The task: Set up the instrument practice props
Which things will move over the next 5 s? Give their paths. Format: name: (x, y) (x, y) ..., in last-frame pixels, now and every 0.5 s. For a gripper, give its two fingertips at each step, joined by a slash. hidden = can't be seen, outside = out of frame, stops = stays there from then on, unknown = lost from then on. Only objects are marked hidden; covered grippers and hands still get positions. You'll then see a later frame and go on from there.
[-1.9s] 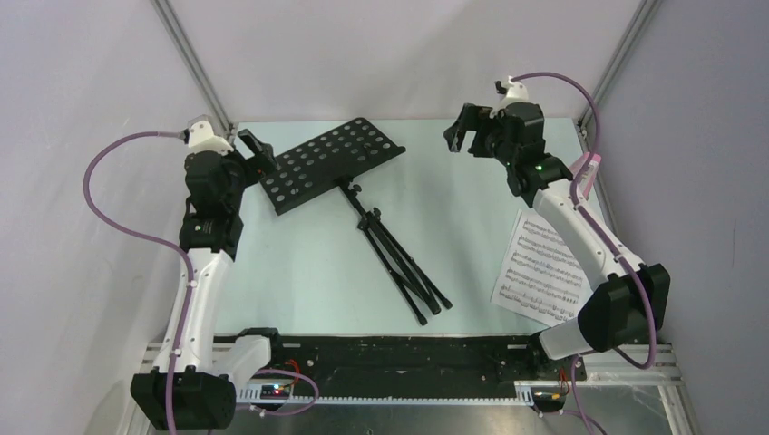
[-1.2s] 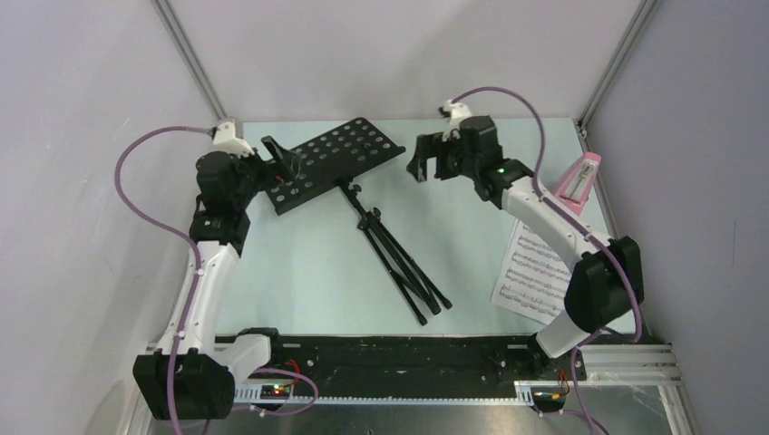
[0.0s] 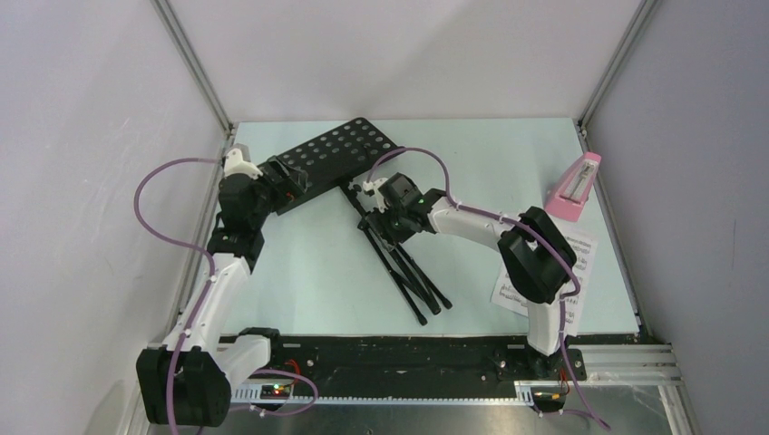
black music stand: (353, 202) (353, 202) (351, 198) (349, 195) (348, 192) (347, 189) (354, 182) (353, 184) (349, 188) (346, 191) (343, 194)
robot's left gripper: (277, 187)/(304, 172) (281, 191)/(307, 178) (303, 201)/(328, 192) (312, 216)/(335, 205) (316, 224)/(336, 210) (321, 228)/(337, 216) (323, 238)/(334, 222) (335, 213)/(341, 198) (341, 202)/(344, 187) (346, 190)/(347, 177) (352, 192)/(353, 183)
robot's right gripper: (384, 246)/(400, 235) (385, 250)/(398, 241) (384, 247)/(396, 238) (385, 244)/(391, 239) (380, 243)/(388, 239) (378, 233)/(386, 231) (379, 224)/(388, 223) (379, 226)/(388, 225) (377, 231)/(385, 230) (370, 234)/(378, 234) (369, 242)/(377, 241)

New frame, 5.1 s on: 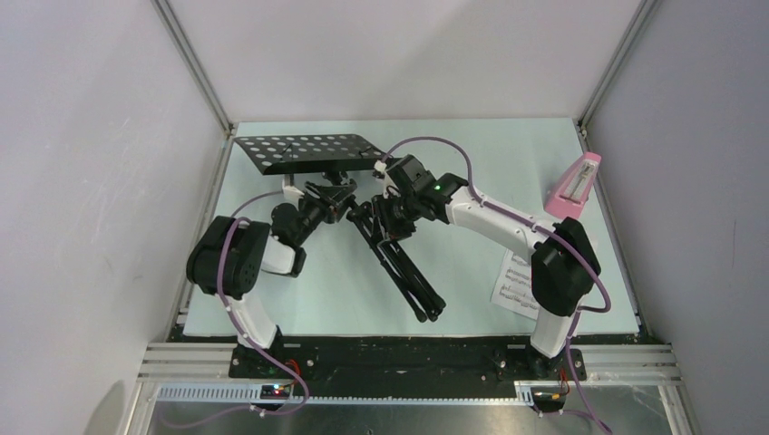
black music stand: (342, 195) (343, 195) (344, 192) (334, 148) (324, 114) (321, 96) (324, 102) (319, 115) (313, 122) (316, 124) (320, 127)
robot's left gripper: (354, 194)/(355, 185) (359, 194)/(360, 188) (365, 196)/(367, 191) (366, 163)/(369, 162) (361, 138)/(365, 139) (363, 133)/(366, 137) (369, 144)/(372, 151) (363, 155)/(367, 163) (360, 158)/(364, 167) stops
robot's right gripper: (371, 246)/(379, 244) (373, 251)/(381, 249) (381, 256)/(388, 253) (379, 235)/(386, 231) (367, 212)/(375, 208) (355, 205)/(376, 192) (356, 215)/(379, 197) (368, 234)/(378, 225) (360, 231)/(370, 223) (361, 229)/(363, 227) (374, 234)/(376, 232)

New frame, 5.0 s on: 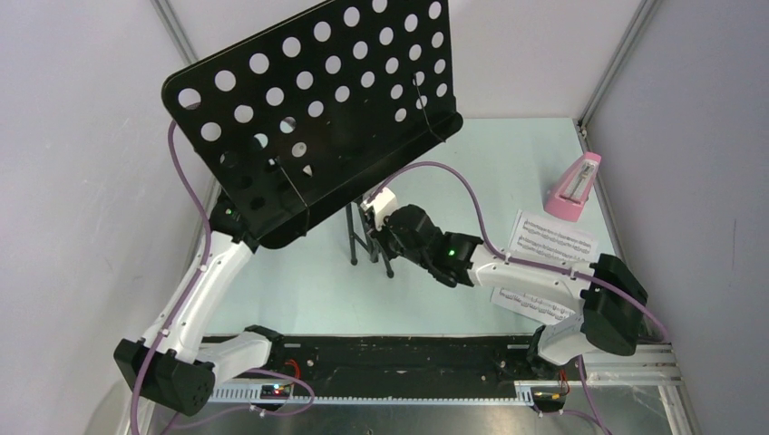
black music stand: (320, 127) (326, 127) (333, 127) (347, 127) (357, 127) (364, 128) (360, 127) stops
robot's left gripper: (365, 161)/(368, 170) (366, 161)/(369, 171) (377, 163)/(380, 173) (391, 167)/(393, 177) (386, 158)/(392, 181) (380, 161)/(389, 190) (372, 166)/(384, 195) (348, 163)/(369, 196) (357, 209)/(372, 233) (371, 221)/(378, 232) (373, 226)/(375, 228)
robot's right gripper: (374, 234)/(377, 232) (379, 236)/(382, 234) (388, 241)/(390, 238) (394, 246)/(397, 243) stops

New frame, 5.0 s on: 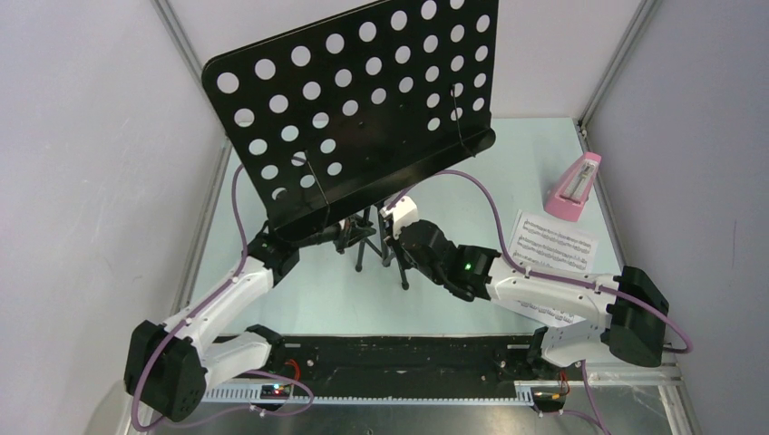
black music stand: (354, 125) (348, 125) (335, 126) (319, 118) (321, 122) (326, 114) (329, 110) (313, 103) (289, 94) (289, 94) (282, 95)
robot's left gripper: (373, 226)/(374, 228) (366, 224)/(367, 226) (355, 228)/(356, 230) (344, 226)/(345, 228) (336, 220)/(337, 222) (336, 213)/(338, 215) (336, 209)/(337, 211) (333, 205)/(334, 207) (305, 188)/(307, 190) stops
robot's right gripper: (392, 244)/(395, 242) (391, 245)/(394, 243) (385, 250)/(387, 248) (377, 250)/(380, 248) (375, 253)/(377, 251) (377, 251)/(380, 249) (377, 249)/(380, 247) (381, 254)/(387, 250) (402, 278)/(422, 262) (386, 234)/(407, 225) (348, 177)/(364, 180)

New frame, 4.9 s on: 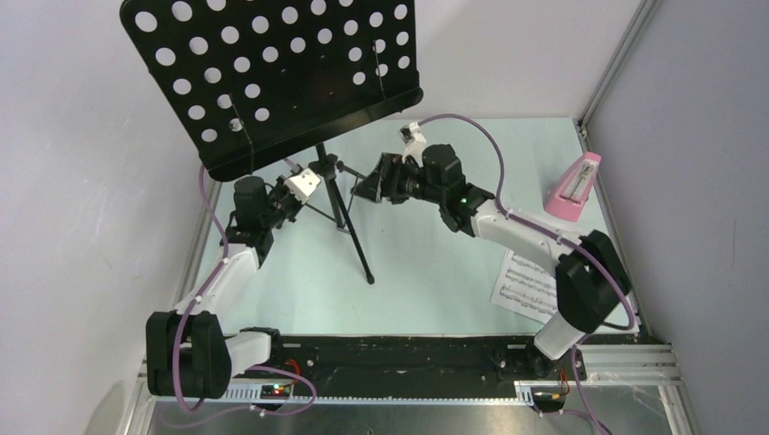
robot's right gripper: (353, 190)/(370, 189) (337, 158)/(349, 161) (338, 165)/(342, 166) (338, 165)/(340, 168) (332, 166)/(336, 181) (340, 169)/(352, 183) (335, 162)/(346, 172) (330, 160)/(337, 166) (332, 163)/(334, 167) (331, 159)/(334, 177) (356, 161)/(365, 173)

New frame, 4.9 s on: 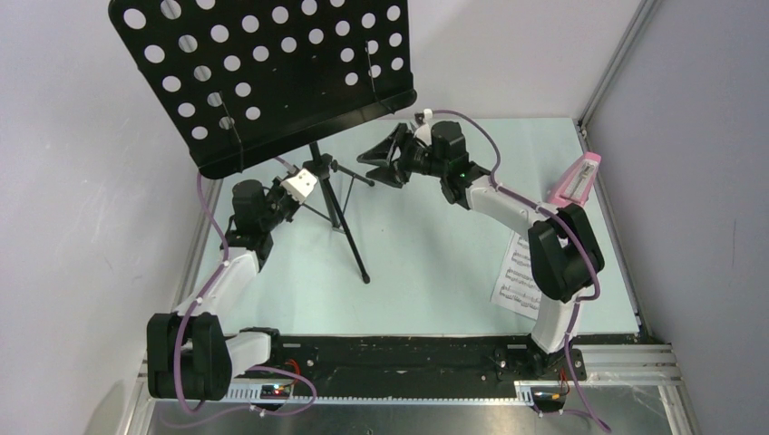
robot's right gripper: (358, 160)/(366, 174) (338, 158)/(346, 153) (330, 171)/(339, 165) (329, 166)/(332, 165) (331, 165)/(334, 168) (329, 160)/(333, 179) (349, 165)/(359, 179) (341, 162)/(348, 164) (334, 170)/(338, 168) (338, 171)/(338, 171) (331, 163)/(340, 165)

